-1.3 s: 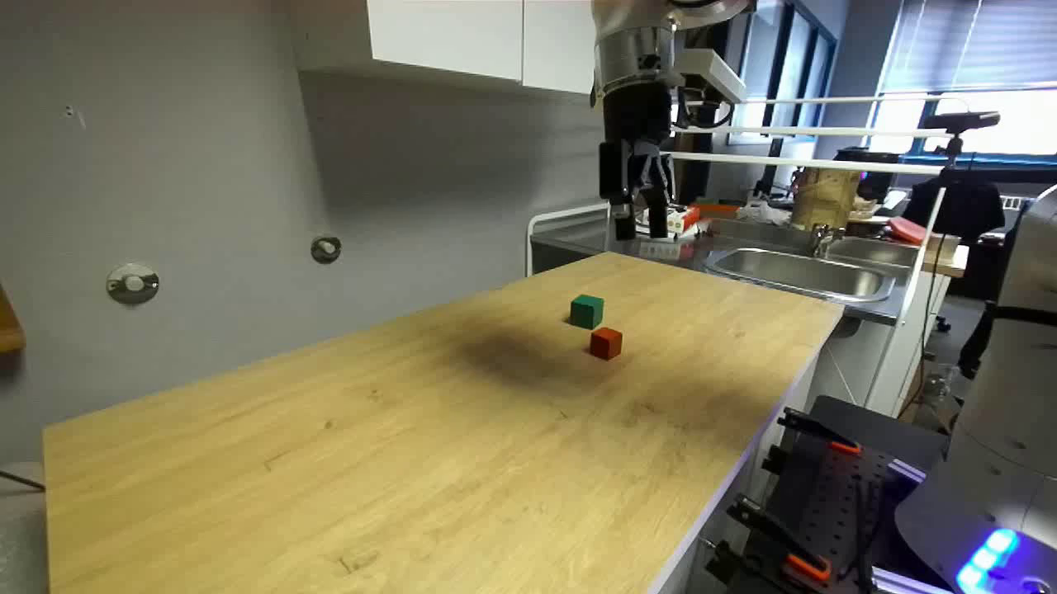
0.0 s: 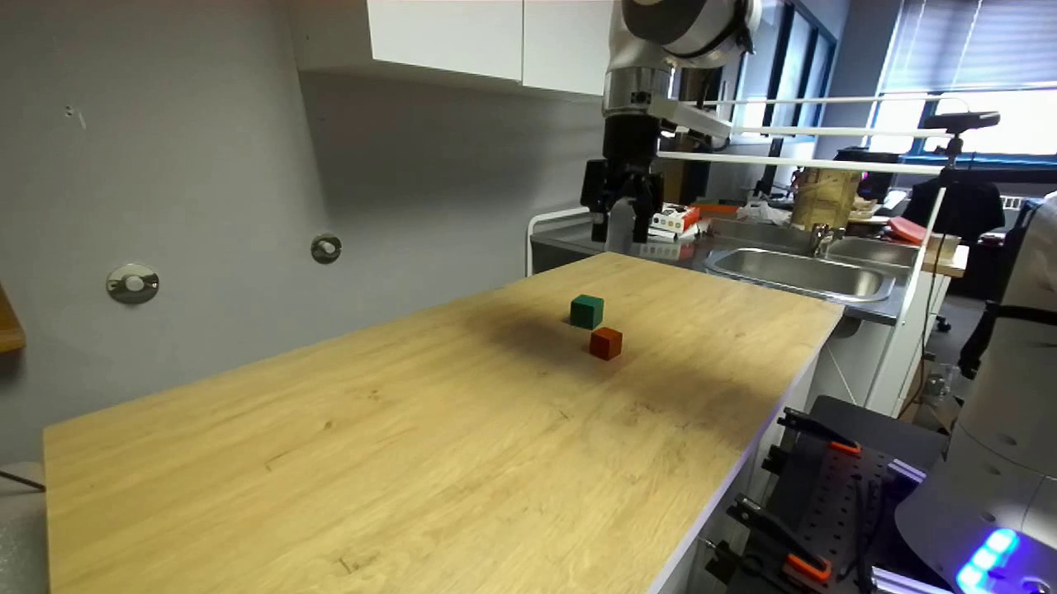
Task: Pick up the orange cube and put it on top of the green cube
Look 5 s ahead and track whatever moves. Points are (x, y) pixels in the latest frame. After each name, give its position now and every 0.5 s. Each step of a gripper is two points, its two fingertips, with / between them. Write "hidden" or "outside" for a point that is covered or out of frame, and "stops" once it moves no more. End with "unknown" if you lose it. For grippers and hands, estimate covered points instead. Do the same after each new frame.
gripper: (638, 241)/(601, 241) (633, 278)/(594, 279) (632, 319)/(591, 323) (623, 333)/(586, 338) (605, 335)/(587, 337) (590, 329)/(590, 329) (602, 330)/(578, 333) (616, 336)/(568, 335) (622, 344)/(572, 341) (635, 350)/(585, 351) (631, 354)/(608, 357)

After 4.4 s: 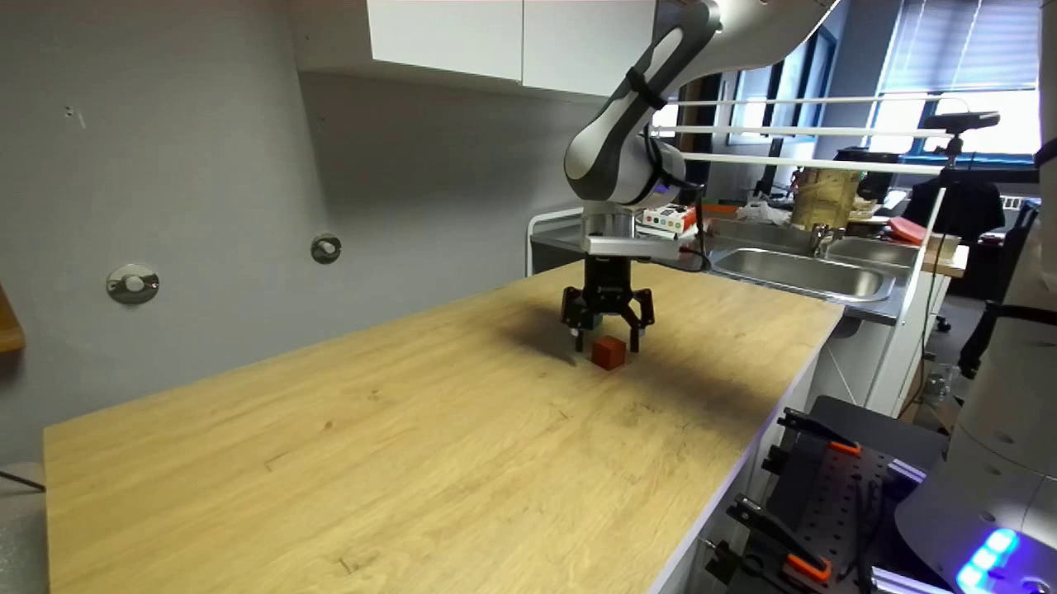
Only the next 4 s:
orange cube: (608, 351) (615, 350) (607, 330) (597, 309) (595, 297) (595, 287) (594, 279) stops
gripper: (632, 350)/(582, 350) (634, 353)/(605, 357) (626, 348)/(604, 351) (608, 316)/(586, 318) (605, 290)/(584, 290) (607, 274)/(587, 273) (605, 288)/(585, 288) stops

